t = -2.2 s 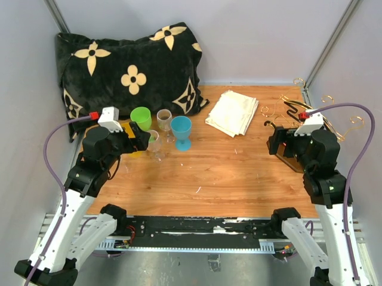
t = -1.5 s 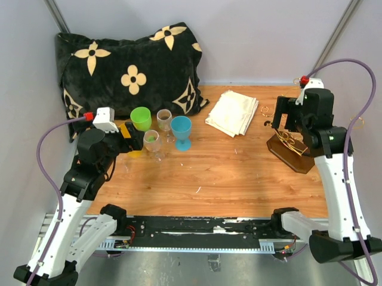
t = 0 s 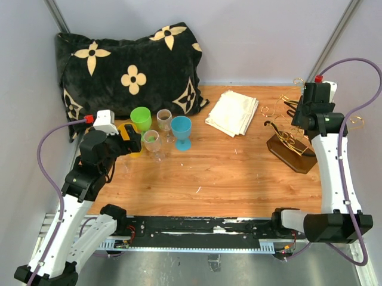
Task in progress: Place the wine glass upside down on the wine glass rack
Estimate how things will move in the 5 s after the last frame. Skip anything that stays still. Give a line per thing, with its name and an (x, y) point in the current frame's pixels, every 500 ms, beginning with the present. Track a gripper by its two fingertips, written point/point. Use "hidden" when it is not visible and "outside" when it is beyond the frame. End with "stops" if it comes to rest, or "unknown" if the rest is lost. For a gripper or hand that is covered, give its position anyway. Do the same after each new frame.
gold wine glass rack with wooden base: (301, 130) (301, 130) (301, 129) (297, 127) (285, 123) (271, 122) (255, 120) (239, 116) (232, 122) stops
folded cream cloth: (232, 113) (232, 113) (232, 113) (232, 113) (232, 113) (232, 113) (228, 111) stops
robot's right gripper: (302, 122)/(316, 126) (303, 122)/(307, 123) (306, 121)/(307, 122) (303, 120)/(304, 121) (286, 115)/(287, 115) (274, 117)/(275, 117) (259, 114)/(260, 114) (241, 108)/(242, 108) (235, 117)/(236, 117) (234, 117)/(234, 117) (227, 110)/(244, 117)

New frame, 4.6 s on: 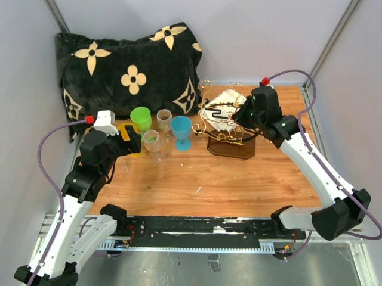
robot's left gripper: (117, 136)/(140, 134) (117, 137)/(140, 135) (119, 138)/(141, 133) (116, 136)/(138, 129) (101, 138)/(124, 129) (100, 148)/(122, 140) (104, 153)/(125, 144) stops
robot's right gripper: (233, 117)/(234, 117) (227, 110)/(247, 117) (241, 121)/(265, 120) (247, 136)/(271, 134) (246, 140)/(270, 136) stops

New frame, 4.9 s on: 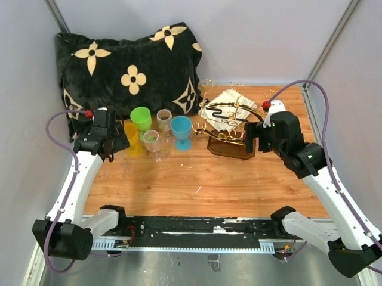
clear champagne flute: (119, 155) (120, 155) (130, 157) (143, 160) (156, 164) (169, 168) (180, 171) (178, 170) (174, 168) (169, 168) (165, 168)
gold wine glass rack with wooden base: (230, 123) (230, 123) (230, 123) (230, 123) (230, 123) (233, 124) (235, 127) (228, 137) stops
robot's left gripper: (108, 150)/(124, 144) (105, 151)/(123, 144) (107, 151)/(120, 145) (115, 148)/(128, 144) (143, 156)/(156, 158) (163, 160)/(174, 165) (173, 160)/(184, 165) (173, 159)/(184, 164) (167, 159)/(178, 164) (159, 160)/(171, 164) (155, 162)/(167, 165)
robot's right gripper: (246, 140)/(270, 136) (246, 140)/(270, 136) (246, 140)/(270, 136) (248, 141)/(272, 137) (248, 144)/(272, 139) (234, 160)/(257, 154) (219, 172)/(235, 173) (218, 173)/(234, 176) (225, 165)/(245, 159) (221, 169)/(237, 150) (208, 185)/(216, 163)

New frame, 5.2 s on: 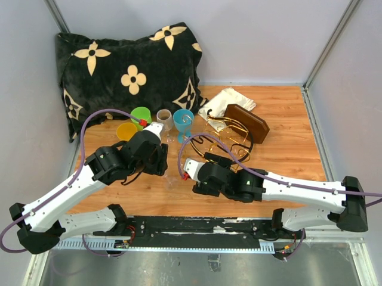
clear champagne flute: (164, 168) (158, 168) (156, 167) (155, 167) (155, 168) (155, 169) (154, 169) (154, 169) (155, 169) (159, 168) (160, 167)
gold wine glass rack with wooden base: (227, 140) (227, 140) (227, 140) (227, 139) (227, 139) (227, 139) (228, 137) (229, 132) (241, 131) (251, 127) (241, 120)
robot's left gripper: (154, 162)/(167, 166) (146, 164)/(159, 166) (144, 165)/(158, 166) (144, 165)/(157, 166) (144, 165)/(157, 166) (143, 166)/(156, 167) (142, 166)/(155, 168) (143, 166)/(156, 168) (144, 166)/(157, 167) (148, 164)/(161, 166) (150, 163)/(162, 165)
robot's right gripper: (209, 182)/(216, 160) (212, 174)/(218, 157) (218, 167)/(220, 160) (223, 156)/(223, 156) (214, 168)/(220, 152) (215, 168)/(219, 151) (217, 157)/(218, 154) (221, 148)/(222, 145) (242, 128)/(244, 125) (255, 120)/(258, 118) (246, 113)/(249, 111)

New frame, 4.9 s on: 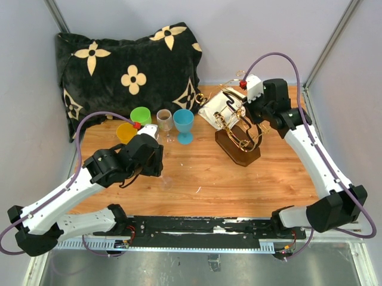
clear champagne flute: (160, 167) (160, 167) (161, 166) (161, 164) (161, 162) (160, 154) (159, 146) (159, 142) (160, 142) (165, 146) (180, 164)
robot's left gripper: (149, 164)/(162, 166) (150, 163)/(163, 165) (150, 161)/(163, 164) (151, 159)/(164, 162) (151, 156)/(164, 159) (150, 148)/(163, 152) (143, 138)/(155, 141) (146, 138)/(157, 142) (148, 138)/(159, 143) (141, 138)/(159, 147) (138, 136)/(156, 147)
robot's right gripper: (246, 114)/(249, 112) (241, 115)/(251, 107) (243, 115)/(262, 100) (229, 133)/(250, 117) (188, 170)/(207, 156) (177, 167)/(198, 162) (181, 158)/(199, 156) (187, 150)/(197, 151) (191, 146)/(192, 146) (199, 140)/(200, 140) (211, 143)/(211, 142)

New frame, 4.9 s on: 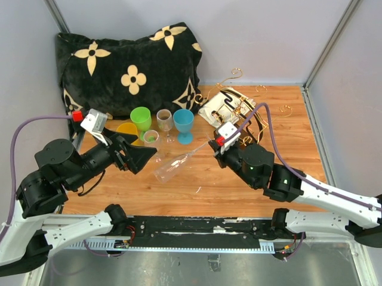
clear champagne flute: (178, 162) (187, 177) (190, 191) (187, 194) (184, 198) (184, 200) (194, 198) (197, 184) (194, 171) (193, 167) (193, 167)
robot's left gripper: (139, 136)/(157, 147) (148, 136)/(165, 152) (162, 144)/(171, 168) (180, 149)/(183, 168) (185, 151)/(186, 166) (189, 159)/(189, 165) (189, 164)/(189, 164) (186, 153)/(186, 153) (179, 145)/(179, 145) stops
robot's right gripper: (209, 141)/(210, 141) (210, 151)/(211, 151) (204, 160)/(204, 160) (196, 160)/(196, 160) (192, 165)/(192, 164) (190, 167)/(190, 166) (191, 167)/(191, 165) (201, 169)/(204, 149) (197, 166)/(211, 142) (205, 171)/(222, 151) (206, 170)/(223, 150)

